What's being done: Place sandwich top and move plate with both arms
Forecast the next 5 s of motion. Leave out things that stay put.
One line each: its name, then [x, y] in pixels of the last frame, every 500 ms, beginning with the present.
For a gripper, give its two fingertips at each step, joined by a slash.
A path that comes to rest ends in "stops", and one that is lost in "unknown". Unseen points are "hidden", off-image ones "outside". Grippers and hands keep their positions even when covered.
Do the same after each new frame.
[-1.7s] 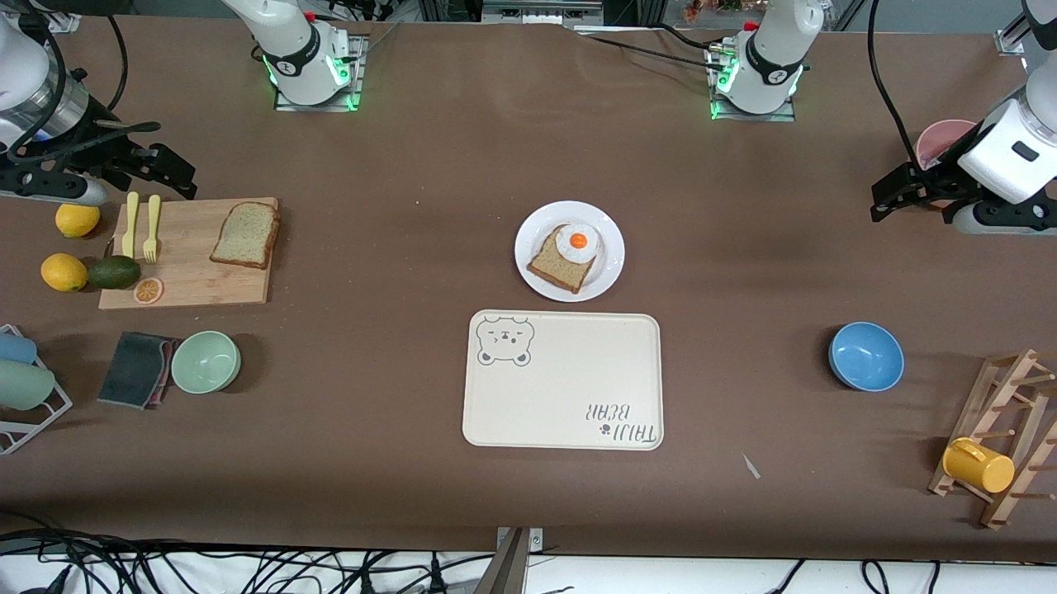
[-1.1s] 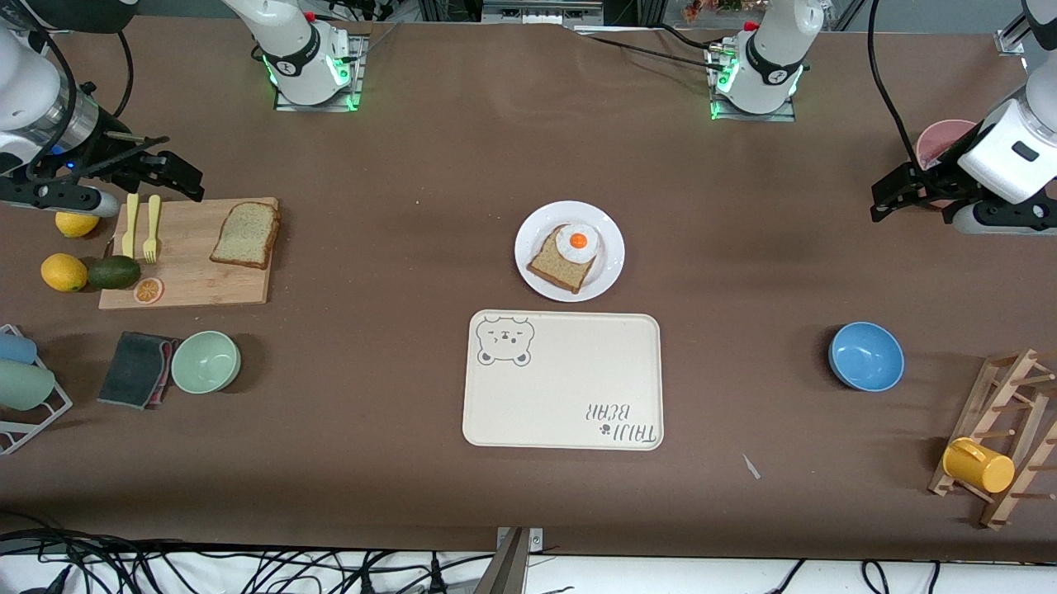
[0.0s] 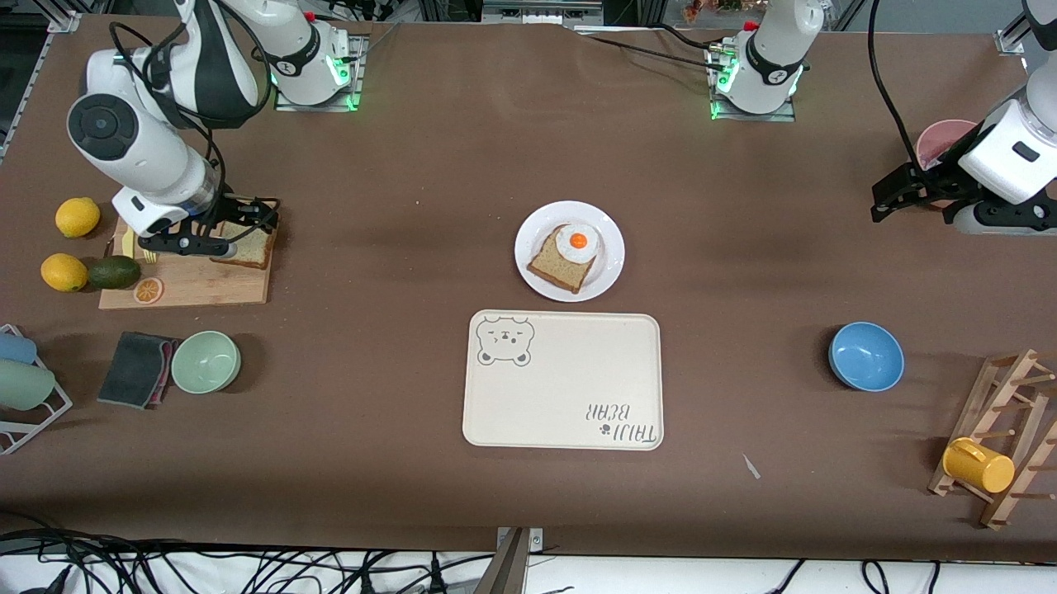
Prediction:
plain bread slice: [244, 234] [244, 234] [244, 234] hidden hidden hidden hidden hidden hidden [345, 243] [440, 259]
robot's right gripper: [217, 225]/[267, 229] [222, 227]/[270, 235] [237, 233]/[280, 241] [245, 235]/[283, 243] [254, 234]/[289, 244] [259, 235]/[286, 243] [260, 234]/[281, 240] [265, 236]/[270, 237] [288, 239]/[291, 240] [366, 237]/[368, 238] [461, 259]/[464, 260]

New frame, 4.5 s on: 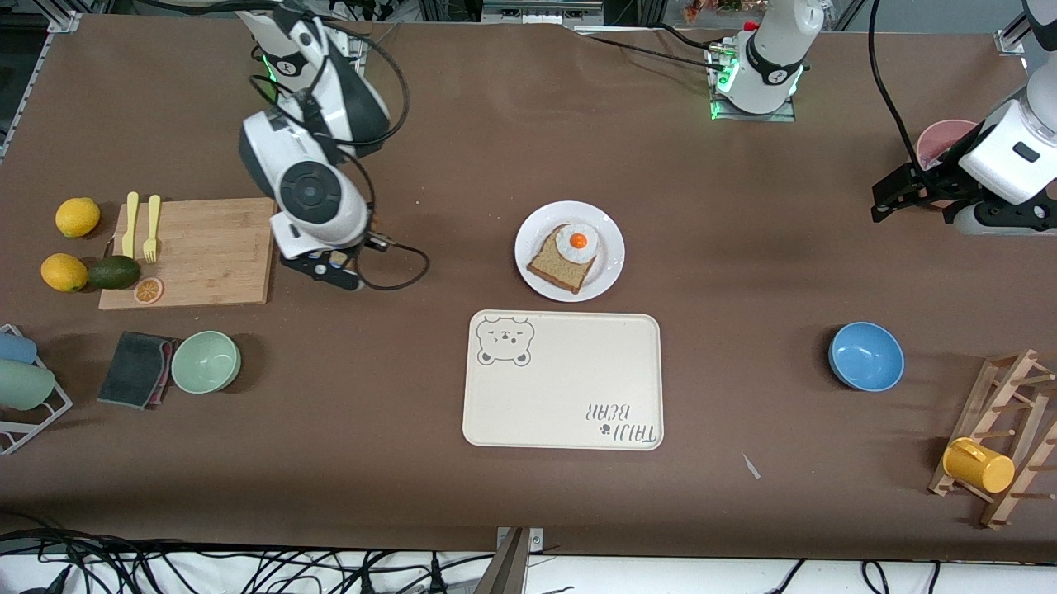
plain bread slice: [335, 241] [432, 258] [504, 253] [566, 247] stops
robot's left gripper: [875, 215]/[941, 216] [875, 215]/[941, 216] [875, 215]/[941, 216] [876, 215]/[941, 216] [876, 215]/[941, 216] [876, 215]/[941, 216] [876, 215]/[941, 216] [865, 220]/[929, 222] [783, 231]/[833, 238] [684, 261]/[717, 271] [636, 278]/[652, 290]
robot's right gripper: [358, 238]/[361, 239] [452, 257]/[454, 258] [547, 260]/[549, 261] [579, 237]/[582, 238] [584, 246]/[586, 247] [575, 245]/[586, 250] [540, 238]/[584, 256] [375, 244]/[425, 262] [254, 237]/[305, 254] [172, 221]/[228, 233] [142, 218]/[199, 231]

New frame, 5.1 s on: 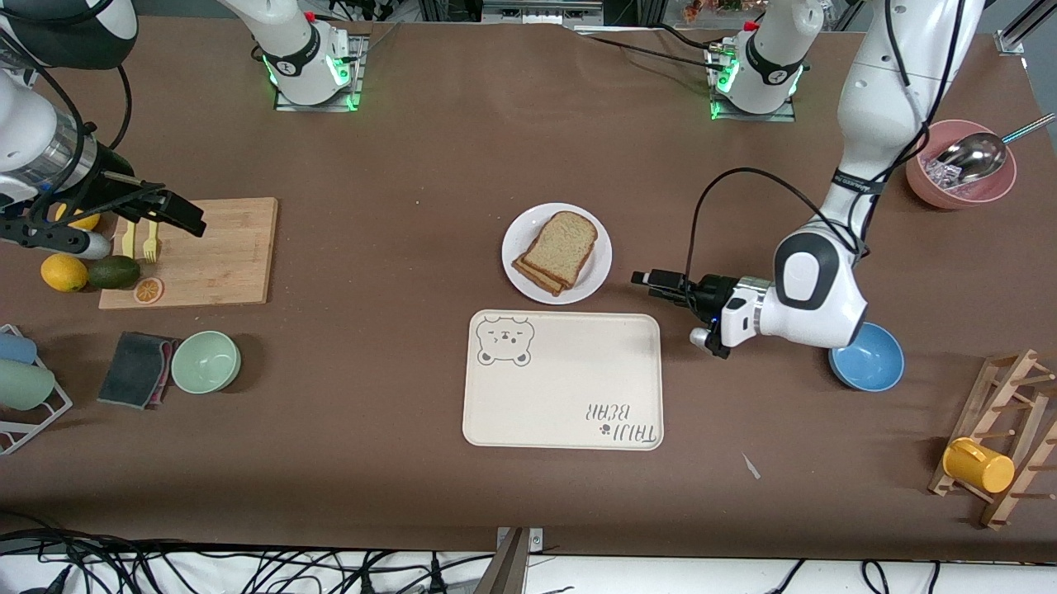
plain bread slice: [561, 248] [561, 248] [561, 248] [561, 248] [561, 248] [561, 248] [561, 251] [564, 282] [570, 323] [577, 371] [577, 384]
white round plate: [557, 252] [557, 252] [557, 252] [557, 252] [557, 252] [557, 252] [558, 255] [559, 288] [564, 330] [573, 377] [573, 390]
bread slice with fried egg: [550, 261] [550, 261] [550, 261] [550, 261] [550, 261] [550, 261] [550, 264] [553, 297] [559, 340] [570, 386] [571, 398]
robot's left gripper: [633, 277]/[649, 289] [612, 264]/[626, 278] [608, 266]/[619, 279] [596, 265]/[603, 275] [596, 266]/[600, 270] [592, 264]/[593, 266] [594, 265]/[595, 266] [598, 275]/[599, 276] [608, 328]/[608, 329] [618, 379]/[619, 379] [613, 383]/[614, 383]
robot's right gripper: [143, 217]/[200, 230] [132, 206]/[190, 220] [124, 189]/[183, 203] [118, 194]/[177, 207] [123, 225]/[182, 236] [125, 224]/[185, 234] [129, 223]/[189, 233] stops

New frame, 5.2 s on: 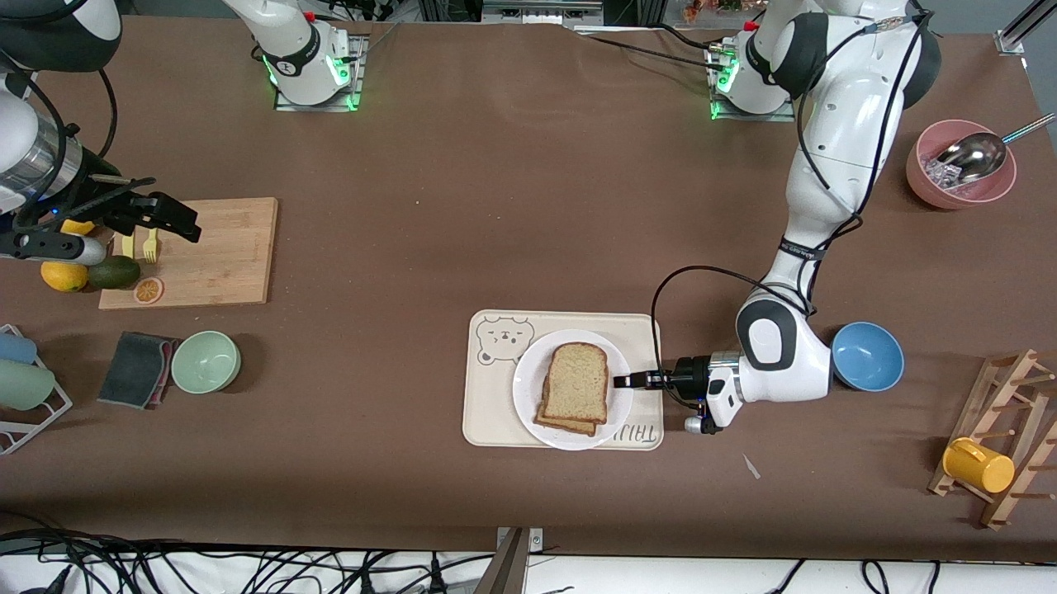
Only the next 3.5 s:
robot's left gripper: [613, 382]/[614, 382] [614, 385]/[624, 386] [634, 383]/[653, 387] [697, 368]/[728, 382] [743, 355]/[785, 374] [796, 309]/[854, 323] [840, 241]/[910, 250] [868, 214]/[936, 217]
robot's right gripper: [136, 230]/[195, 236] [136, 231]/[196, 237] [137, 231]/[196, 237] [137, 231]/[197, 237] [137, 231]/[197, 237] [123, 228]/[184, 235] [100, 218]/[162, 227] [87, 208]/[148, 219]

